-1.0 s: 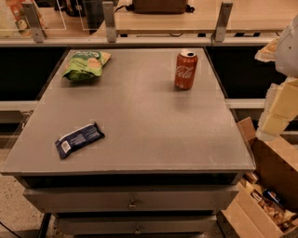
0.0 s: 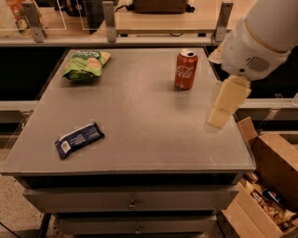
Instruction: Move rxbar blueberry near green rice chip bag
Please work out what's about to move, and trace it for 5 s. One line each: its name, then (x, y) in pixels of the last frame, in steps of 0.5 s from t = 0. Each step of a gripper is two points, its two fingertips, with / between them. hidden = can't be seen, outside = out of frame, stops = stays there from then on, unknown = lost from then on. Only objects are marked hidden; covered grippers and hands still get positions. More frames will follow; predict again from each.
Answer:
robot gripper with yellow fingers: (211, 130)/(210, 59) (169, 137)/(173, 73) (140, 152)/(152, 91) (136, 149)/(150, 89) (131, 145)/(145, 85) (114, 146)/(127, 87) (101, 153)/(114, 95) (94, 158)/(107, 100) (86, 162)/(98, 103) (80, 163)/(91, 106) (75, 160)/(86, 112)

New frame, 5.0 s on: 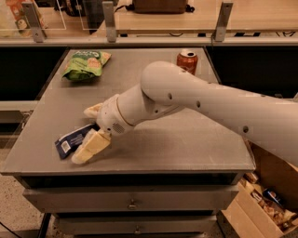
blue rxbar snack bar: (80, 140) (78, 141) (79, 140) (79, 139) (80, 139) (87, 125) (95, 111) (101, 98) (104, 87) (105, 84) (106, 81)
robot gripper with yellow fingers: (75, 160)/(86, 112) (74, 152)/(81, 120) (74, 146)/(79, 125) (74, 145)/(78, 126) (74, 145)/(79, 127) (82, 131)/(88, 113) (90, 115)/(98, 99) (97, 102)/(105, 87) (100, 90)/(108, 77) (100, 87)/(108, 75) (101, 84)/(109, 72)

